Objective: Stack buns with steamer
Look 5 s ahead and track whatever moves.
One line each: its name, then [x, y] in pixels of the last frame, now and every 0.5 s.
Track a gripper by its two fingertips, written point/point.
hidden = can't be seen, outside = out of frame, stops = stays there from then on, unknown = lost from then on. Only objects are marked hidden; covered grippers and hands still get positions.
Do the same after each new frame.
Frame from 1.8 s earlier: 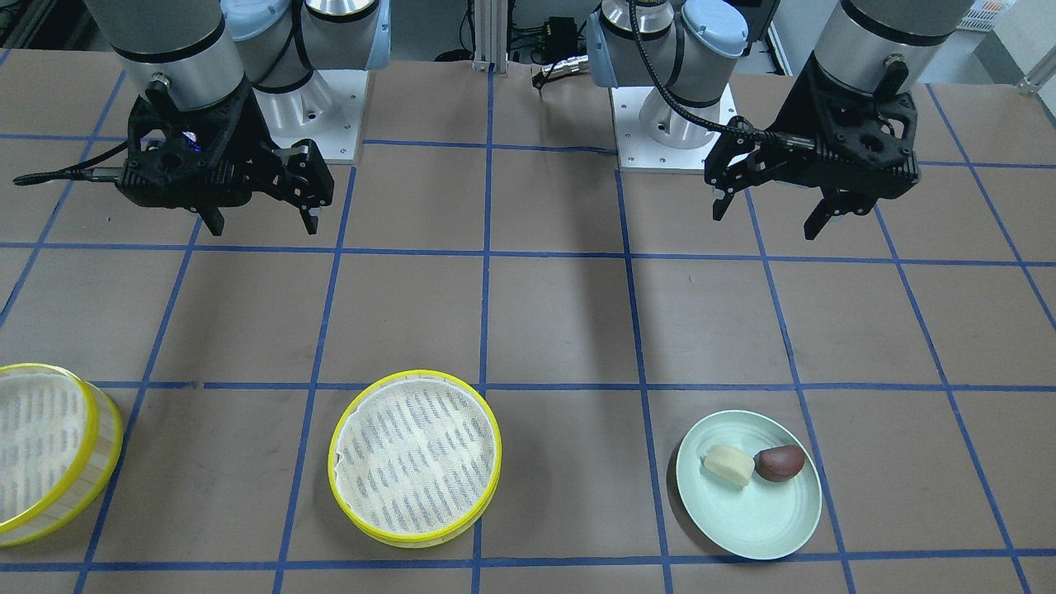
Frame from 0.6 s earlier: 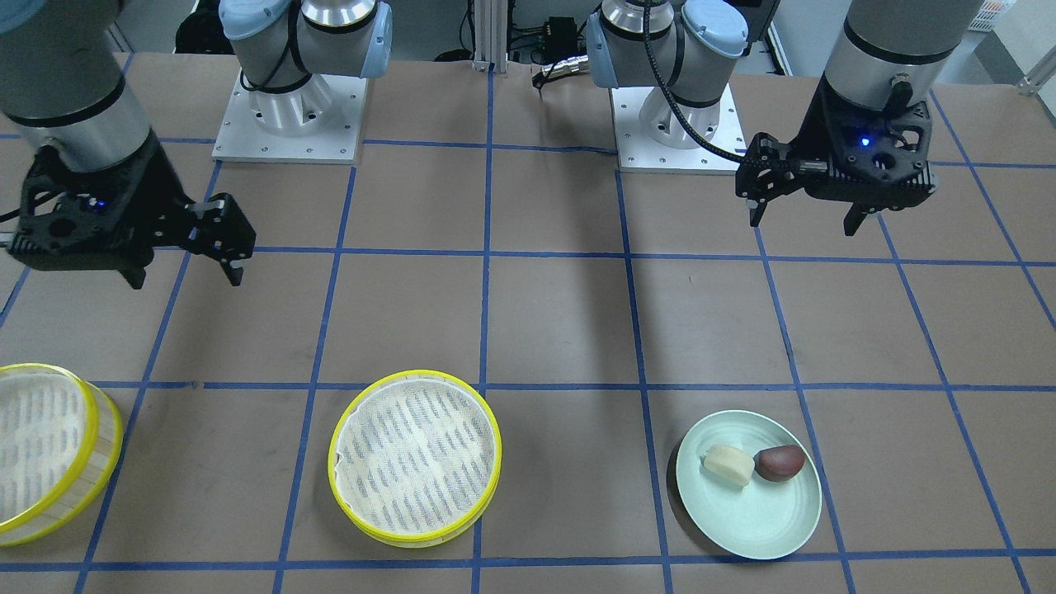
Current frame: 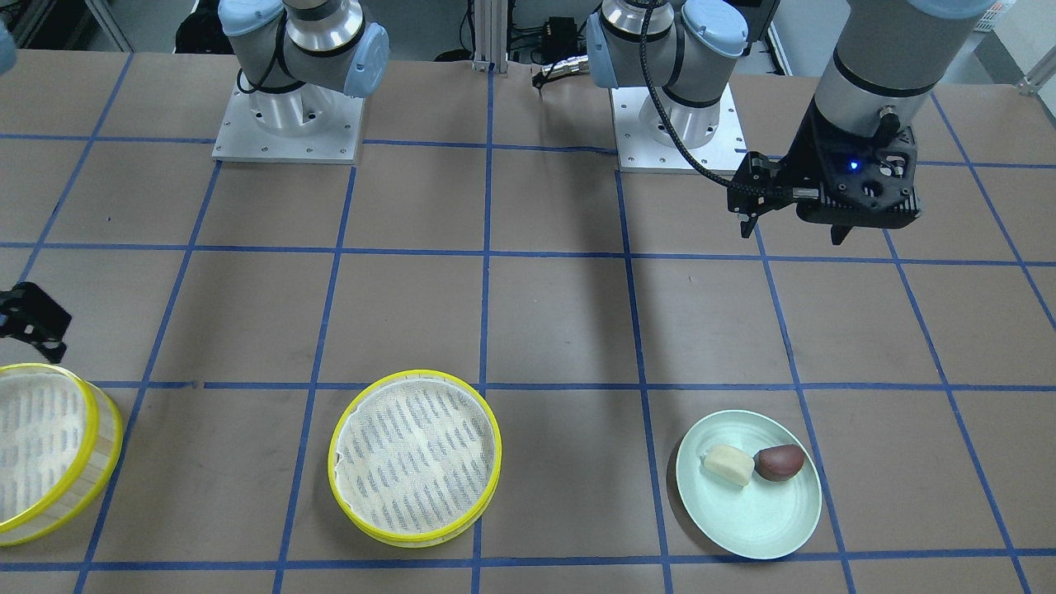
yellow-rimmed steamer basket: [25, 455] [25, 455] [25, 455] [25, 454] [25, 446] [26, 438] [26, 431] [20, 432] [19, 426] stops
robot's left gripper: [832, 245]/[750, 239] [846, 253]/[768, 249] [837, 284]/[763, 280] [837, 300]/[762, 297] [830, 303]/[757, 302] [818, 318]/[748, 317] [817, 366]/[747, 362] [782, 427]/[718, 412] [769, 468]/[708, 443] [755, 474]/[705, 452] [738, 470]/[729, 467]
robot's right gripper: [60, 357]/outside outside outside outside outside outside outside outside outside stops

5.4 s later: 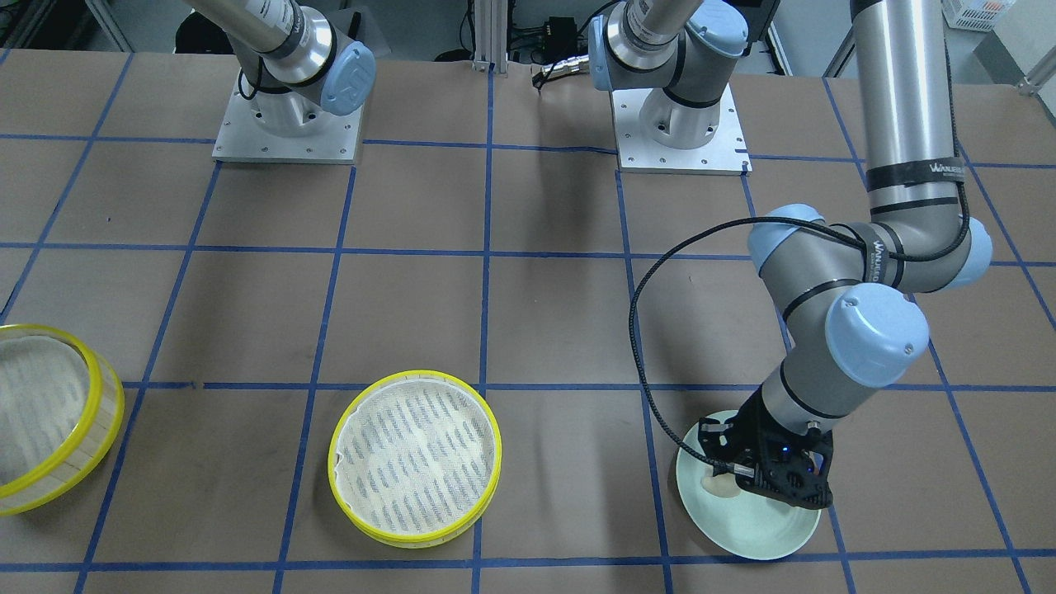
yellow-rimmed steamer basket: [23, 421] [37, 421] [53, 420] [73, 418] [94, 416] [175, 416] [281, 427] [370, 441] [385, 441] [400, 441] [404, 441]
white bun: [723, 482] [584, 470] [482, 467] [463, 484] [443, 501] [439, 505] hidden hidden hidden hidden hidden
robot's left gripper: [727, 480]/[717, 477] [575, 479]/[568, 478] [472, 448]/[465, 447] [454, 437]/[429, 435] [535, 450]/[467, 441] [705, 461]/[633, 449] [785, 471]/[717, 444] [796, 473]/[736, 440] [810, 476]/[751, 442] [805, 479]/[761, 453] [790, 476]/[783, 472]
robot's right gripper: outside outside outside outside outside [70, 407]/[63, 406] [220, 398]/[213, 397] [302, 415]/[296, 413] [328, 416]/[322, 414] stops

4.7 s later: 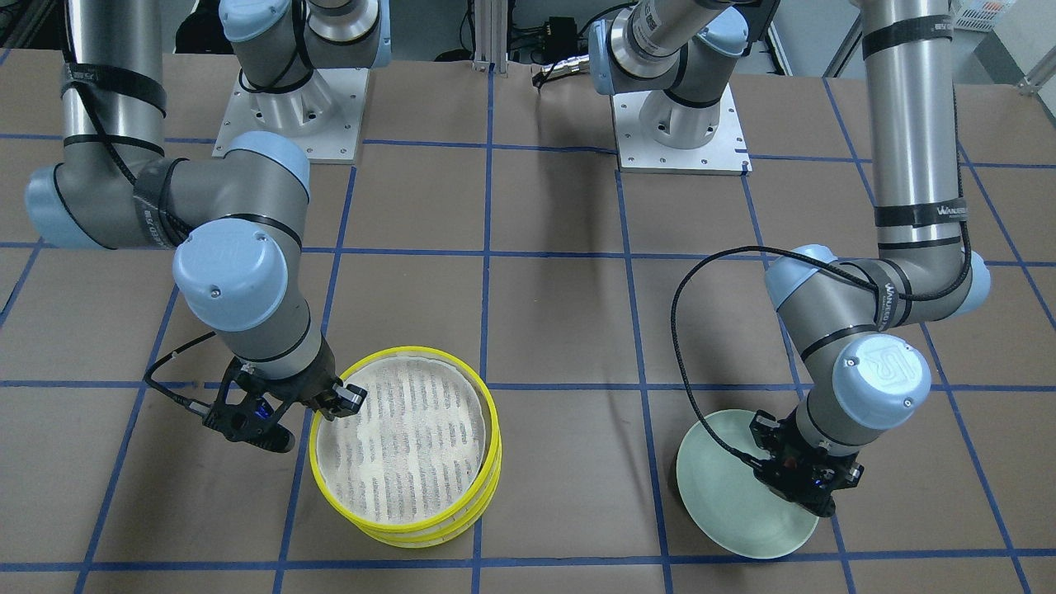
brown bun: hidden hidden hidden [729, 485] [651, 465] [601, 449] [571, 436] [561, 429] [532, 422] [493, 438] [452, 459]
robot's left gripper: [800, 478]/[769, 460] [791, 477]/[785, 473] [789, 483]/[782, 480] [742, 485]/[735, 484] [651, 458]/[644, 458] [590, 436]/[583, 437] [570, 428]/[563, 428] [562, 421]/[555, 422] [535, 414]/[529, 415] [472, 406]/[466, 407] [464, 417]/[440, 421]
robot's right gripper: [333, 412]/[327, 410] [334, 415]/[328, 413] [334, 415]/[329, 412] [335, 413]/[329, 411] [345, 411]/[339, 409] [342, 414]/[335, 411] [335, 416]/[329, 414] [336, 421]/[319, 417] [336, 425]/[290, 412] [293, 339]/[217, 321] [296, 196]/[214, 184]

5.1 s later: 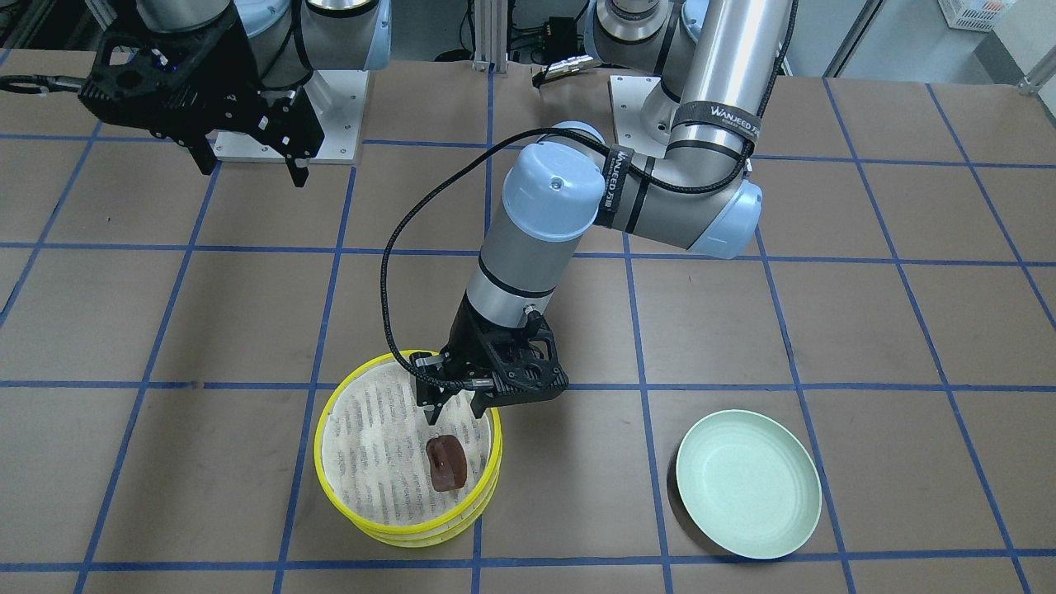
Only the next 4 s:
robot's left gripper: [468, 418]/[435, 423] [497, 418]/[422, 422] [602, 426]/[525, 414] [716, 365]/[639, 352] [788, 272]/[710, 270] [793, 227]/[716, 226] [791, 221]/[714, 220] stops
robot's right gripper: [300, 188]/[216, 176] [310, 181]/[223, 176] [314, 213]/[225, 217] stops

